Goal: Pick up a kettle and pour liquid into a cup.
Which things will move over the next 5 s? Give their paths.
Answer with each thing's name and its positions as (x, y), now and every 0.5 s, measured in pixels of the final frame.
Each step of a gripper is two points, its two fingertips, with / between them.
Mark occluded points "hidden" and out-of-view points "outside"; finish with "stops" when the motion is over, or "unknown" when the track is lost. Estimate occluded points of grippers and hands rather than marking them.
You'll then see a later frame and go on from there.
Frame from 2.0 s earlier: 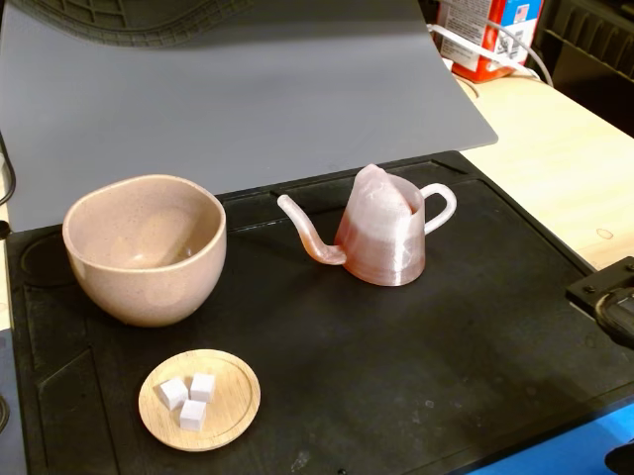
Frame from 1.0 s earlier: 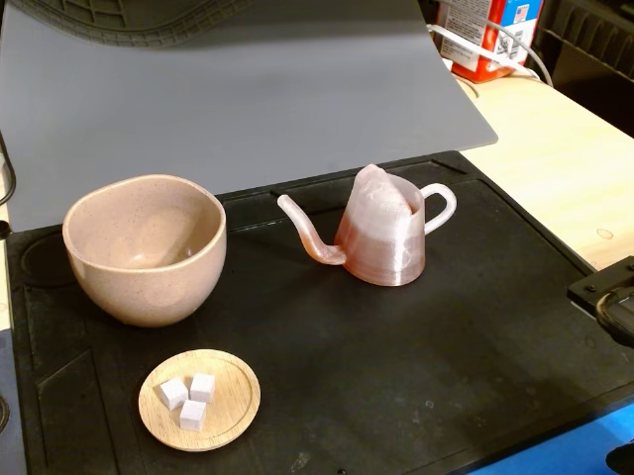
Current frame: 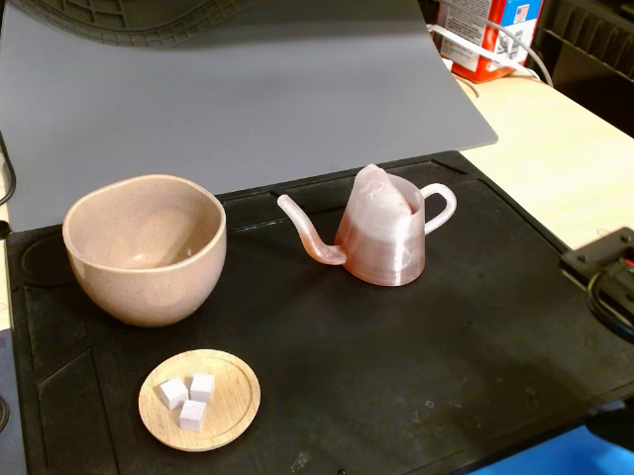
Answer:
gripper: (632, 434)/(632, 434) (558, 264)/(558, 264) (529, 250)/(511, 255) (488, 193)/(471, 200) (446, 184)/(419, 196) (453, 188)/(427, 202) (446, 191)/(422, 208) (439, 184)/(415, 202) (431, 177)/(407, 195) (432, 179)/(409, 196) (442, 187)/(433, 194)

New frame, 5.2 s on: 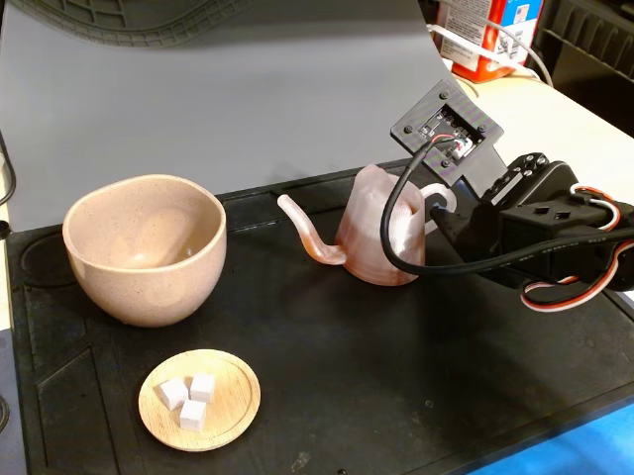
translucent pink kettle: (377, 229) (377, 229) (359, 197) (341, 165) (326, 152) (314, 151) (301, 149) (295, 125) (299, 125) (318, 145) (341, 170)
gripper: (441, 187)/(423, 200) (440, 187)/(425, 197) (443, 185)/(441, 187) (440, 121)/(437, 123) (395, 88)/(392, 90) (375, 57)/(372, 59) (361, 66)/(359, 69) (340, 23)/(338, 26) (339, 22)/(337, 26) (341, 24)/(340, 27) (399, 50)/(396, 52)

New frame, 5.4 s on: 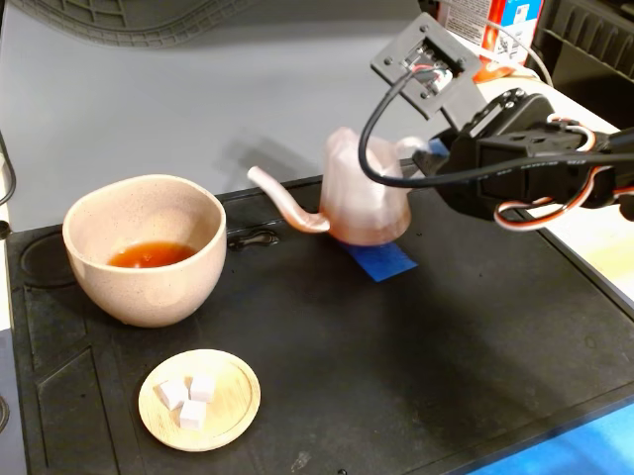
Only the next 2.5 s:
translucent pink kettle: (360, 189) (369, 205) (372, 209) stops
gripper: (427, 137)/(425, 139) (433, 150)/(430, 152) (435, 161)/(419, 174) (436, 191)/(417, 207) (527, 147)/(527, 147) (580, 319)/(580, 319)

